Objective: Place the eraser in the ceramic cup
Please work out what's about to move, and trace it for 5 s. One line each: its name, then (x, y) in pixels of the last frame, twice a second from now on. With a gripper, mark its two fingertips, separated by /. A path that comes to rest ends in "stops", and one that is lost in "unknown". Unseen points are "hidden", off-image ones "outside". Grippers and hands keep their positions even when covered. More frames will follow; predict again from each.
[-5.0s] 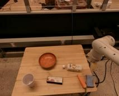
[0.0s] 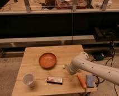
robot's right gripper: (69, 80)/(64, 67) (66, 81)/(62, 68) (65, 82)/(60, 69) (64, 83)/(60, 71) (64, 84)/(60, 71) (63, 84)/(59, 72) (59, 86)/(56, 74) (58, 83)/(56, 76) (58, 81)/(57, 79) (58, 79)/(57, 77) (58, 79)/(58, 76)

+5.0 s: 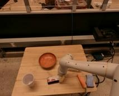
black and white eraser: (55, 80) (52, 79) (50, 78) (48, 78) (46, 77) (43, 76) (41, 76) (39, 75) (37, 75) (34, 74) (32, 73)
robot's right gripper: (58, 79)/(58, 76) (58, 76)/(57, 74) (57, 72)/(57, 70) (55, 70)/(54, 68) (53, 69)/(52, 67) (51, 68)/(50, 65) (49, 67)/(48, 65) (47, 66)/(46, 64) (44, 67)/(43, 65) (41, 68)/(39, 66) (38, 69)/(36, 67)

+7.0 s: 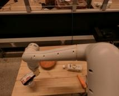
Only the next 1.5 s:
robot's right gripper: (33, 73)/(32, 71) (33, 73)/(32, 72) (34, 73)/(32, 72) (35, 75)/(31, 70)

